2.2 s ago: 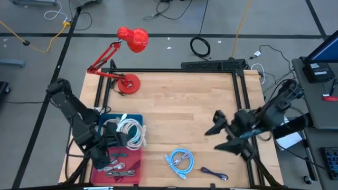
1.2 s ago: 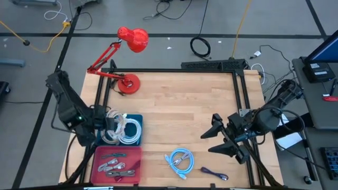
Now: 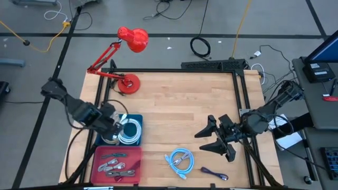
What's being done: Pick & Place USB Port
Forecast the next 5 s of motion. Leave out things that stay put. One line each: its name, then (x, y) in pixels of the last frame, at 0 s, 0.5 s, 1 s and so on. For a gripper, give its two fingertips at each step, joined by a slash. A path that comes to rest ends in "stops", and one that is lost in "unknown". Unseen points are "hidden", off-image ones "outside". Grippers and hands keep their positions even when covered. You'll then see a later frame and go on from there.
robot's left gripper: (111, 123)/(112, 123) (110, 127)/(110, 127) (104, 129)/(104, 129) (113, 127)/(114, 128) (113, 127)/(119, 131) (113, 129)/(121, 134) (132, 127)/(136, 129) (134, 132)/(134, 132) (125, 135)/(125, 135) stops

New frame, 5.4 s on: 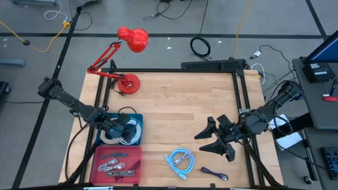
lavender USB cable: (182, 159) (182, 159) (182, 159) (182, 159) (182, 159) (182, 159) (190, 157) hidden hidden (132, 158) (133, 158)
robot's left gripper: (134, 136)/(134, 136) (159, 135)/(159, 135) (173, 159)/(173, 160) (176, 146)/(179, 152) (178, 152)/(181, 159) (177, 155)/(180, 162) (189, 158)/(189, 159) (151, 157)/(151, 157) (129, 169)/(129, 169) (114, 166)/(114, 166) (135, 158)/(136, 158)
robot's right gripper: (199, 148)/(195, 138) (202, 157)/(198, 147) (205, 155)/(202, 145) (213, 143)/(211, 136) (214, 144)/(212, 138) (211, 149)/(209, 142) stops

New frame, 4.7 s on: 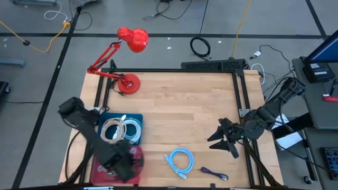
lavender USB cable: (132, 158) (133, 159) (135, 159) (136, 161) (136, 162) stops
robot's left gripper: (128, 159)/(129, 160) (129, 162)/(130, 162) (130, 163)/(130, 164) (132, 161)/(134, 161) (130, 161)/(136, 163) (135, 159)/(139, 163) (156, 143)/(157, 149) (156, 137)/(156, 144) (150, 137)/(151, 144) (150, 135)/(151, 143) (149, 138)/(150, 145)
robot's right gripper: (209, 147)/(207, 141) (209, 147)/(208, 141) (208, 145)/(206, 139) (208, 145)/(207, 139) (208, 145)/(207, 139) (207, 148)/(205, 142) (198, 146)/(195, 140) (194, 121)/(189, 115) (178, 140)/(179, 134) (174, 157)/(175, 151) (186, 153)/(188, 149)

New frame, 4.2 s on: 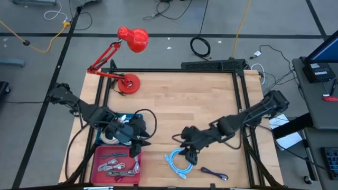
blue coiled cable: (180, 162) (180, 162) (180, 162) (180, 162) (179, 152) (179, 137) (181, 121) (180, 117) (180, 116) stops
robot's left gripper: (150, 136)/(151, 143) (150, 137)/(151, 144) (148, 138)/(150, 145) (148, 139)/(149, 146) (148, 138)/(149, 145) (121, 116)/(127, 118) (150, 121)/(149, 121) (164, 119)/(163, 119) (168, 117)/(168, 116) (168, 115)/(168, 115) (170, 113)/(171, 113)
robot's right gripper: (179, 152)/(180, 145) (182, 153)/(183, 147) (184, 155)/(187, 149) (186, 157)/(190, 150) (194, 153)/(194, 152) (187, 129)/(188, 129) (191, 115)/(191, 115) (188, 113)/(189, 112) (188, 112)/(189, 111) stops

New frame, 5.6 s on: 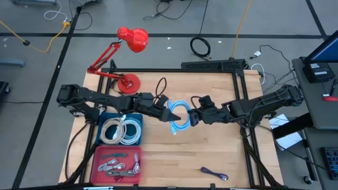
blue coiled cable: (180, 116) (162, 121) (145, 125) (128, 130) stops
robot's left gripper: (180, 119)/(180, 119) (150, 121)/(151, 121) (128, 127)/(129, 127) (130, 133)/(130, 133) (128, 135)/(131, 134) (126, 131)/(130, 131) (118, 133)/(123, 135) (114, 130)/(119, 133) (110, 125)/(115, 128) (126, 110)/(129, 114) (139, 122)/(143, 127)
robot's right gripper: (189, 110)/(189, 110) (180, 117)/(183, 114) (180, 118)/(184, 114) (180, 118)/(184, 114) (180, 117)/(184, 114) (180, 117)/(184, 114) (180, 117)/(184, 114) (180, 117)/(184, 114) (181, 118)/(184, 115) (189, 146)/(190, 140) (204, 183)/(205, 176)

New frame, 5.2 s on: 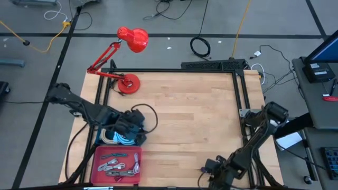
dark purple USB cable: (214, 174) (214, 174) (215, 171) (196, 153) (183, 125) (175, 119) (168, 120) (160, 121) (128, 128) hidden hidden
robot's left gripper: (143, 126)/(147, 132) (145, 129)/(148, 135) (145, 129)/(148, 135) (143, 112)/(148, 115) (159, 107)/(162, 107) (173, 110)/(172, 113) (178, 111)/(178, 114) (169, 116)/(169, 116) (113, 143)/(113, 143) (111, 155)/(111, 156) (119, 155)/(119, 157)
robot's right gripper: (208, 182)/(210, 175) (217, 178)/(219, 173) (218, 170)/(220, 167) (195, 153)/(196, 153) (180, 124)/(180, 124) (177, 121)/(177, 121) (175, 120)/(175, 119) (175, 133)/(174, 129) (184, 144)/(178, 137) (175, 133)/(173, 128) (174, 131)/(172, 126)

